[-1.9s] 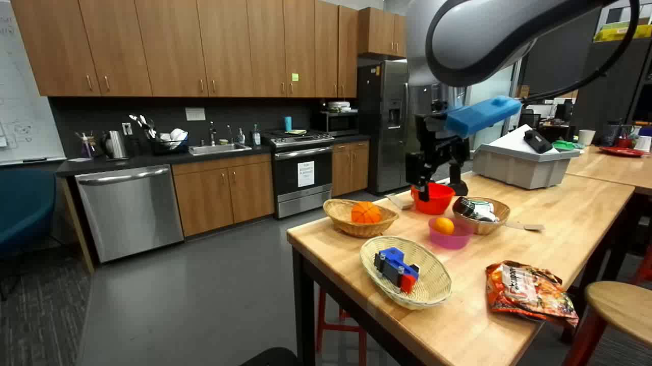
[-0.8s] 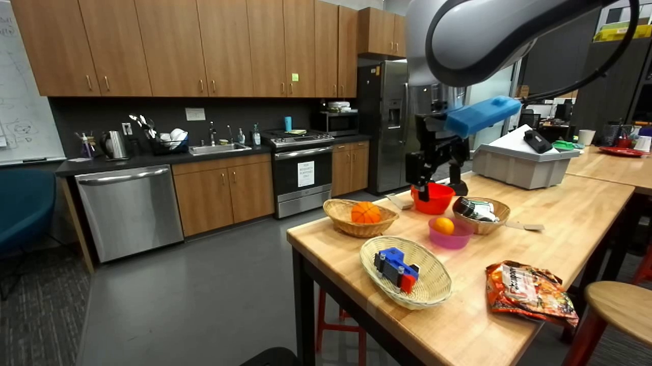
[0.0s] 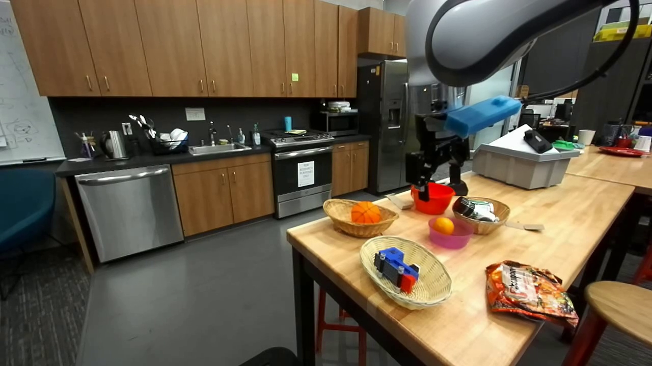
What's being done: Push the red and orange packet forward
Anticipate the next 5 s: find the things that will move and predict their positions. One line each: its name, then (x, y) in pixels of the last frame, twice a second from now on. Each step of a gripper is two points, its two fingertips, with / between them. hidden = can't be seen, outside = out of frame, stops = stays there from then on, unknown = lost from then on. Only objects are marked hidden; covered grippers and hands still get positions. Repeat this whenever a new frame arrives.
gripper: (453, 186)/(425, 202) (453, 186)/(425, 202) (453, 186)/(425, 202) (462, 186)/(435, 204) (493, 199)/(463, 218) (522, 213)/(488, 230) (527, 217)/(490, 231) (525, 220)/(488, 232) (515, 231)/(498, 237) (520, 247)/(520, 247) (533, 256)/(532, 256)

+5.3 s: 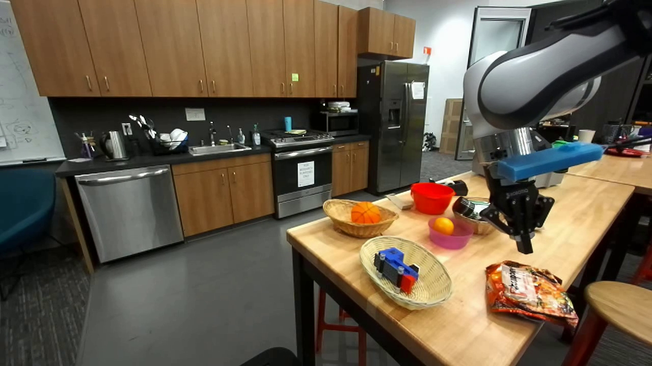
red and orange packet: (529, 292) (529, 292) (529, 292) (529, 292) (518, 286) (500, 270) (491, 261) stops
gripper: (526, 254)/(525, 254) (517, 259)/(517, 259) (527, 269)/(526, 269) (528, 279)/(527, 279) (518, 279)/(518, 279) (497, 260)/(497, 260) (478, 235)/(477, 235) (469, 229)/(468, 229) (489, 231)/(488, 232) (522, 233)/(522, 233) (521, 253)/(521, 253)

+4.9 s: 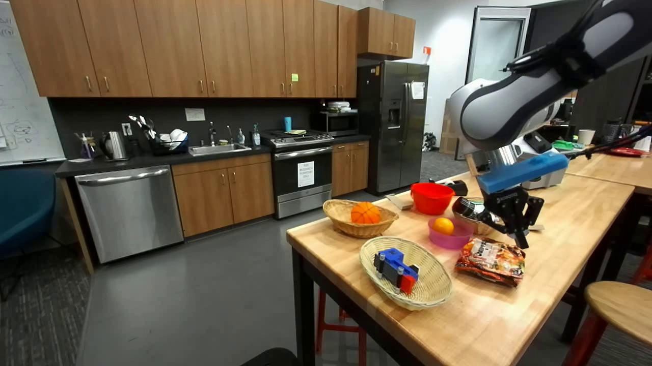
red and orange packet: (491, 261) (489, 260) (475, 253) (461, 245) (461, 245) (461, 245) (461, 245) (460, 245) (457, 246) (443, 238) (429, 230)
pink plastic bowl: (449, 233) (449, 233) (441, 227) (433, 222) (433, 222) (433, 222) (433, 222) (433, 222) (433, 222) (421, 216) (411, 210)
small orange fruit: (444, 226) (444, 226) (436, 221) (427, 216) (427, 216) (427, 216) (427, 216) (427, 216) (427, 216) (416, 210) (406, 205)
gripper: (523, 248)/(523, 248) (515, 263)/(515, 263) (493, 253)/(493, 253) (471, 242)/(471, 242) (464, 238)/(464, 238) (487, 227)/(487, 227) (484, 223)/(483, 223) (495, 244)/(495, 244) (493, 256)/(493, 256) (470, 252)/(470, 252) (458, 245)/(458, 245)

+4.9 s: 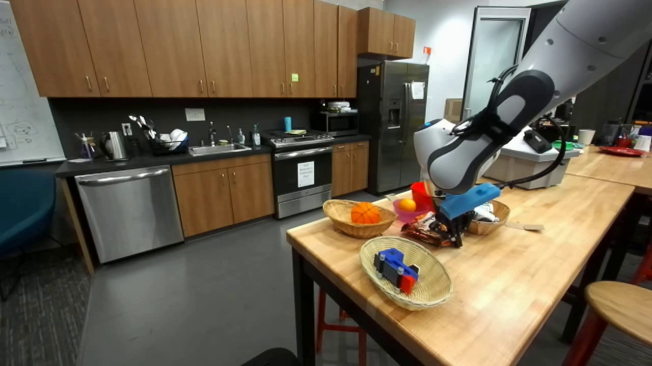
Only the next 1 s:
gripper: (458, 246)/(458, 246) (451, 237)/(451, 237) (447, 236)/(447, 236)

